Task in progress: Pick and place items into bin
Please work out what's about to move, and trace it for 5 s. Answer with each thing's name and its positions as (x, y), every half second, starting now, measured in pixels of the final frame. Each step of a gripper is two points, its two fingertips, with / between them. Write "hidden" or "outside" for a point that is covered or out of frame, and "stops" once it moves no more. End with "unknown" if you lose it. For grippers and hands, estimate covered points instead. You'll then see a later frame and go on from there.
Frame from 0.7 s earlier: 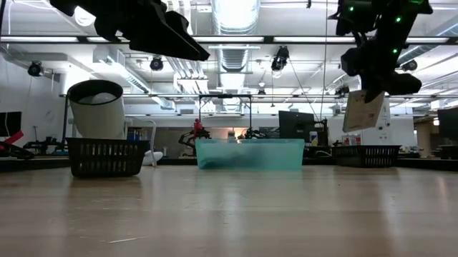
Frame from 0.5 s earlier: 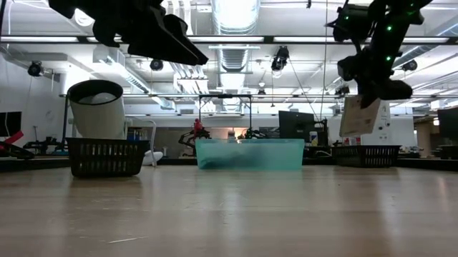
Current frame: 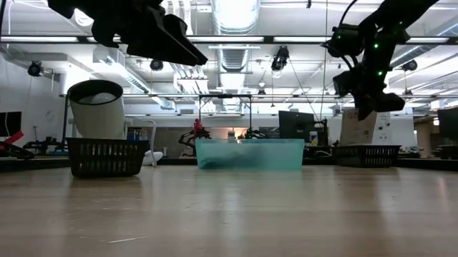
small cardboard box: (358, 128) (357, 137) (356, 140) (361, 142) hidden hidden hidden hidden hidden hidden hidden
robot's left gripper: (206, 58)/(198, 59) (202, 65)/(193, 67) (203, 64)/(194, 66) (203, 63)/(194, 66) (203, 63)/(195, 66) (203, 63)/(195, 66) (209, 57)/(208, 58) (162, 36)/(159, 30) (118, 38)/(118, 38) (107, 61)/(107, 61) (106, 61)/(106, 61)
robot's right gripper: (360, 119)/(359, 118) (355, 126)/(355, 125) (359, 134)/(355, 131) (368, 137)/(363, 133) (371, 138)/(364, 132) (374, 126)/(369, 120) (288, 67)/(288, 69) (325, 61)/(324, 63) (342, 64)/(341, 65) (353, 62)/(352, 63) (360, 63)/(359, 64)

